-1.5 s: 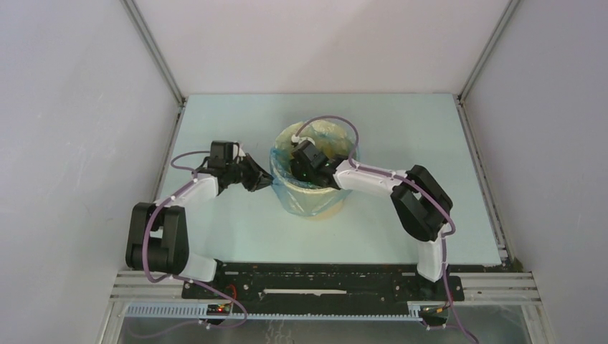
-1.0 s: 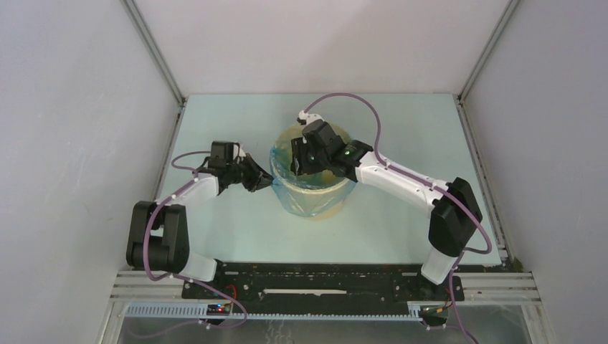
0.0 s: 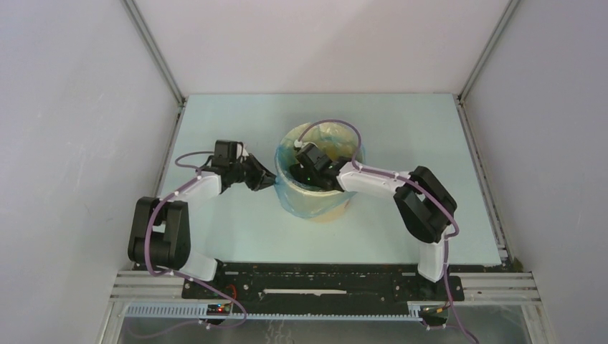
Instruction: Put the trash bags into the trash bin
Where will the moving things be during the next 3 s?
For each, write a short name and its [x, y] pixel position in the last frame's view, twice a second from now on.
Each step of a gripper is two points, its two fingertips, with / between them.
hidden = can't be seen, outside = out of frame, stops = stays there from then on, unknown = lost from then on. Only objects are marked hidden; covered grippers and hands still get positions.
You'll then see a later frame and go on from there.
cream trash bin: [320, 172] [320, 172] [320, 172] [334, 157] [366, 125] [378, 113] [378, 113]
translucent blue trash bag: [319, 169] [319, 169] [319, 169] [334, 154] [366, 120] [378, 107] [378, 107]
robot's left gripper: [281, 181]/[281, 181] [274, 183]/[280, 176] [252, 191]/[271, 179] [284, 209]/[301, 198] [338, 159]/[352, 144] [306, 174]/[325, 161] [204, 112]/[229, 104]
robot's right gripper: [296, 194]/[310, 190] [291, 164]/[310, 159] [340, 127]/[365, 124] [381, 145]/[409, 141] [413, 155]/[442, 153] [435, 143]/[467, 146] [448, 120]/[483, 125]

